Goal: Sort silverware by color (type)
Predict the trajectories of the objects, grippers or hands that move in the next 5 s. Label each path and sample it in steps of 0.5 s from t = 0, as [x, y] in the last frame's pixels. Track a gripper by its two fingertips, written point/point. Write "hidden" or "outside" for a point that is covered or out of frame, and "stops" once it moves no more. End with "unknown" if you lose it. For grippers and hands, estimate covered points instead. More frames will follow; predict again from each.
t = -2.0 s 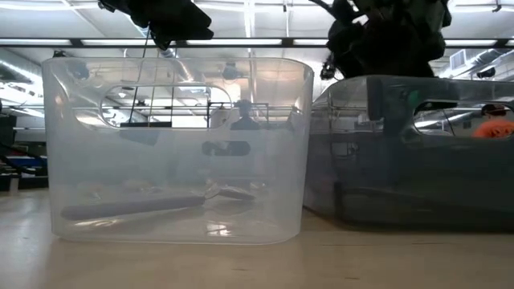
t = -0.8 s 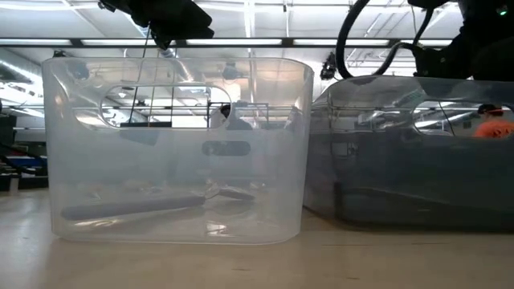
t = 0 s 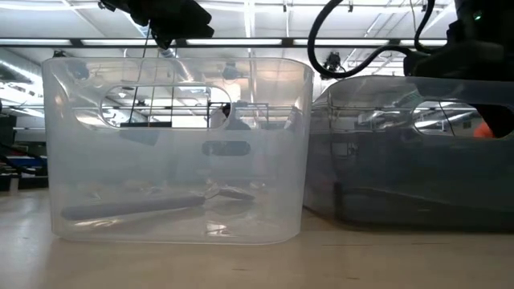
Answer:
robot's left gripper: [213, 32]/[211, 20] [215, 27]/[213, 16] [213, 27]/[209, 15] [204, 28]/[197, 16] [192, 39]/[184, 27] [162, 87]/[158, 80] [145, 105]/[140, 102] [135, 127]/[134, 125] [118, 134]/[120, 128] [138, 118]/[143, 108] [149, 116]/[157, 104]
robot's right gripper: outside [507, 162]/outside [477, 161]/[494, 162] [457, 160]/[477, 162] [461, 139]/[488, 140] [353, 68]/[366, 73] [293, 52]/[304, 59] [275, 65]/[283, 70] [266, 87]/[274, 92] [256, 101]/[263, 104] [253, 102]/[260, 105]

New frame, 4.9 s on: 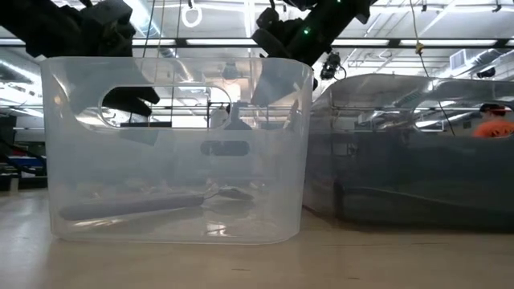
wooden spoon with round bowl: hidden hidden hidden hidden hidden hidden hidden hidden hidden [200, 85] [232, 31]
robot's left gripper: [151, 111]/[159, 100] [119, 158]/[129, 150] [122, 186]/[135, 184] [134, 189]/[147, 187] [124, 197]/[136, 198] [121, 199]/[124, 199] [125, 197]/[126, 197] [135, 178]/[136, 178] [162, 142]/[163, 142] [219, 79]/[220, 78] [246, 20]/[247, 18]
robot's right gripper: [253, 102]/[260, 105] [251, 99]/[258, 102] [249, 94]/[256, 98] [246, 90]/[253, 95] [242, 83]/[248, 89] [243, 80]/[249, 85] [245, 83]/[251, 88] [263, 99]/[268, 102] [261, 92]/[267, 95] [252, 48]/[258, 54] [258, 17]/[265, 22]

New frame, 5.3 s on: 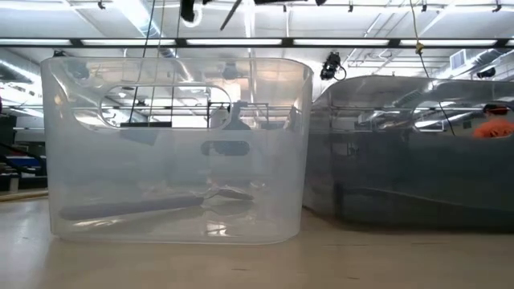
wooden spoon with round bowl: [239, 2] hidden hidden [244, 2] [265, 4] [314, 9] [352, 22] [398, 35] [443, 44] [475, 74] [492, 120]
robot's left gripper: outside outside outside outside outside outside [233, 12]/[240, 6] [234, 11]/[241, 4] [234, 10]/[241, 4] [230, 8]/[236, 2] [229, 9]/[235, 3]
robot's right gripper: outside/[256, 2] outside outside outside outside [304, 2]/[305, 5] [354, 36]/[355, 39] [412, 61]/[413, 63] [460, 59]/[461, 61] outside outside

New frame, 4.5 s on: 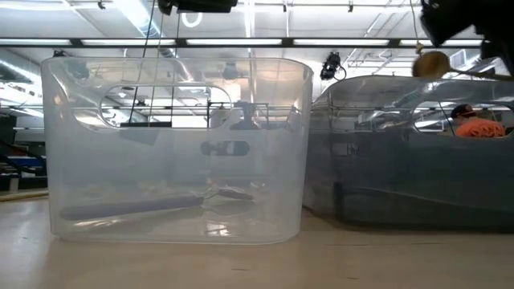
wooden spoon with round bowl: [475, 74] [492, 120] hidden hidden hidden hidden hidden hidden hidden hidden hidden
robot's left gripper: [230, 8]/[236, 2] [229, 9]/[235, 3] [229, 9]/[235, 3] [228, 14]/[235, 5] [199, 71]/[207, 63] [154, 117]/[165, 113] [144, 157]/[156, 158] [145, 169]/[159, 170] [144, 182]/[160, 182] [151, 192]/[169, 191] [160, 192]/[179, 188]
robot's right gripper: outside outside outside outside [452, 117]/[450, 120] [380, 83]/[382, 85] [359, 79]/[361, 80] [347, 77]/[349, 79] [327, 73]/[329, 74] [308, 63]/[309, 64] [309, 62]/[308, 64]

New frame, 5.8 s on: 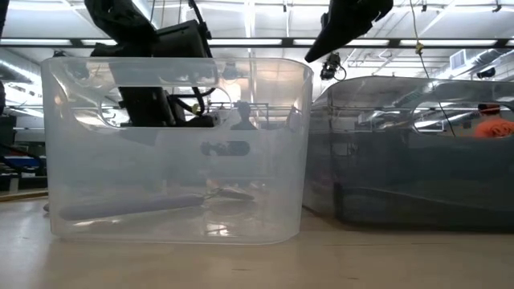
wooden spoon with oval bowl: hidden hidden hidden hidden [215, 136] [250, 87] [271, 32] [271, 7] [270, 2] [271, 3] [283, 8]
purple-handled utensil: [87, 201] [69, 201] [52, 201] [42, 201] stops
robot's left gripper: [169, 187]/[188, 183] [167, 196]/[180, 194] [169, 192]/[169, 192] [186, 176]/[186, 176] [228, 126]/[229, 126] [269, 72]/[269, 72] [281, 6]/[281, 5] outside outside outside outside
robot's right gripper: [308, 60]/[307, 61] [308, 56]/[305, 58] [312, 65]/[309, 67] [313, 65]/[311, 69] [304, 59]/[304, 63] [290, 40]/[293, 47] [283, 14]/[291, 24] outside/[279, 3] outside outside outside

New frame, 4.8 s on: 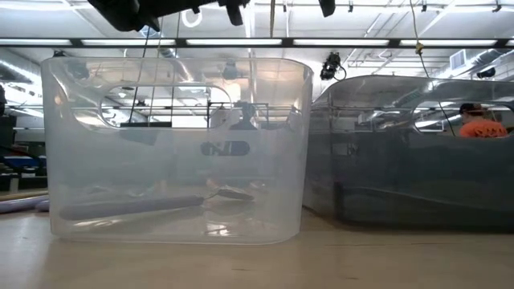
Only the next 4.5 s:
wooden spoon with oval bowl: [272, 3] [299, 16] [326, 29] [389, 52] [453, 74] [484, 106] hidden hidden hidden hidden
robot's left gripper: outside [279, 1]/outside [266, 47]/[265, 30] [261, 57]/[261, 40] [260, 61]/[259, 44] [259, 63]/[259, 46] [256, 71]/[257, 55] [255, 72]/[257, 55] [244, 92]/[250, 82] [213, 125]/[222, 120]
robot's right gripper: outside outside/[278, 1] [314, 31]/[315, 34] [416, 75]/[418, 78] [475, 89]/[475, 91] outside outside outside outside [454, 99]/[449, 104]

